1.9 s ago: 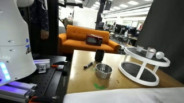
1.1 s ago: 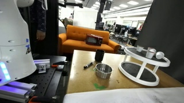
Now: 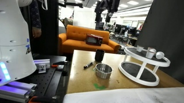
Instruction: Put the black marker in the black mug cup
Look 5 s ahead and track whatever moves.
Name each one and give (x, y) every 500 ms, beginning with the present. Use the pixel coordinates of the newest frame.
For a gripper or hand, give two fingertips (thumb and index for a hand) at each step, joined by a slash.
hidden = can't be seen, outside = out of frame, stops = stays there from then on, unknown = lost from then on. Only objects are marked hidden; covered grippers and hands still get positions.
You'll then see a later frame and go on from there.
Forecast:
human hand: (33, 36)/(34, 37) (32, 35)/(33, 37) (34, 36)/(35, 37) (41, 38)/(42, 40) (43, 39)/(45, 41) (42, 39)/(44, 41) (42, 38)/(43, 40) (41, 38)/(43, 39) stops
gripper: (108, 22)/(98, 21) (109, 34)/(96, 31) (97, 47)/(85, 43) (96, 49)/(84, 44) (96, 49)/(84, 45) (91, 55)/(81, 50) (92, 59)/(82, 54) (91, 66)/(82, 61) (89, 67)/(81, 62) (90, 68)/(81, 65) (91, 69)/(84, 66)

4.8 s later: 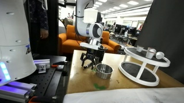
black marker: (88, 65) (88, 66) (89, 65) (90, 62) (91, 57) (93, 55) (95, 53) (97, 46) (100, 42) (101, 45) (101, 48)
gripper: (92, 69)/(83, 66) (90, 68)/(86, 67) (89, 67)/(87, 67) (90, 65)/(88, 64) (93, 57)/(90, 57) (93, 56)/(91, 55) (96, 55)/(94, 55) (99, 44)/(97, 44) (101, 41)/(99, 41) (102, 45)/(100, 45) (102, 49)/(100, 49)

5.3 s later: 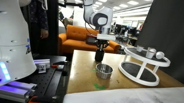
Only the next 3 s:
gripper: (102, 51)/(100, 51) (102, 53)/(100, 53) (102, 53)/(100, 53) (103, 53)/(97, 52) (103, 52)/(97, 51) (103, 48)/(101, 48) (101, 44)/(101, 44)

